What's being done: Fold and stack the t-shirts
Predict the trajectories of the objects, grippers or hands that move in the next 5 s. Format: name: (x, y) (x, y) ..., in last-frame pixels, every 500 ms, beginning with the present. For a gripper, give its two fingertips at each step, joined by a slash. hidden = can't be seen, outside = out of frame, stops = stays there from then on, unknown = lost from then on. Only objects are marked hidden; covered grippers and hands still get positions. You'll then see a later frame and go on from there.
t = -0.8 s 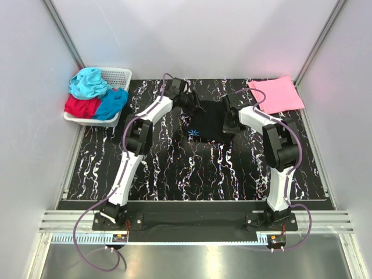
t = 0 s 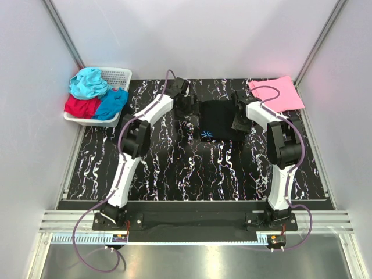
black t-shirt with blue star print: (223, 120) (224, 120) (225, 120) (226, 120) (224, 121) (220, 121) (217, 121) (216, 121) (217, 120) (221, 118) (229, 113)
left gripper: (198, 114)/(196, 100) (200, 114)/(198, 98) (202, 113)/(200, 96) (205, 114)/(204, 94) (205, 112)/(202, 91) (205, 110)/(200, 90) (206, 111)/(200, 93) (202, 115)/(199, 107) (201, 116)/(199, 112) (205, 114)/(203, 110) (208, 114)/(203, 111)
right gripper: (234, 128)/(242, 131) (242, 119)/(250, 125) (250, 111)/(258, 120) (255, 107)/(264, 120) (250, 112)/(259, 124) (237, 117)/(247, 125) (235, 119)/(243, 124) (234, 120)/(239, 123) (235, 116)/(239, 118) (239, 112)/(243, 114) (244, 104)/(248, 106)

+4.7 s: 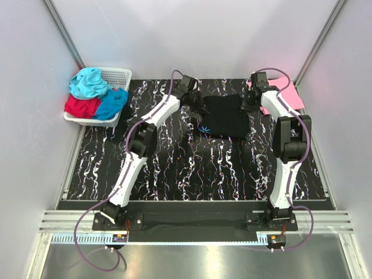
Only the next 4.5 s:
black t-shirt with blue star print: (224, 116) (233, 110) (241, 104) (250, 98) (260, 97) (270, 97) (281, 96) (286, 96) (284, 98) (284, 99)
folded pink t-shirt: (276, 95) (276, 95) (276, 95) (276, 95) (280, 95) (284, 95) (285, 95) hidden (287, 96) (287, 96)
left gripper: (208, 113)/(206, 109) (208, 115)/(202, 114) (207, 118)/(197, 119) (205, 120)/(192, 124) (203, 122)/(190, 126) (202, 123)/(188, 128) (201, 124)/(188, 128) (201, 124)/(188, 128) (194, 123)/(180, 127) (174, 119)/(159, 125)
right gripper: (241, 109)/(245, 110) (246, 101)/(251, 102) (251, 93)/(257, 93) (257, 86)/(264, 86) (270, 84)/(276, 84) (282, 83)/(288, 82) (297, 85)/(303, 83) (306, 88)/(312, 85) (281, 90)/(290, 88) (217, 95)/(230, 94)

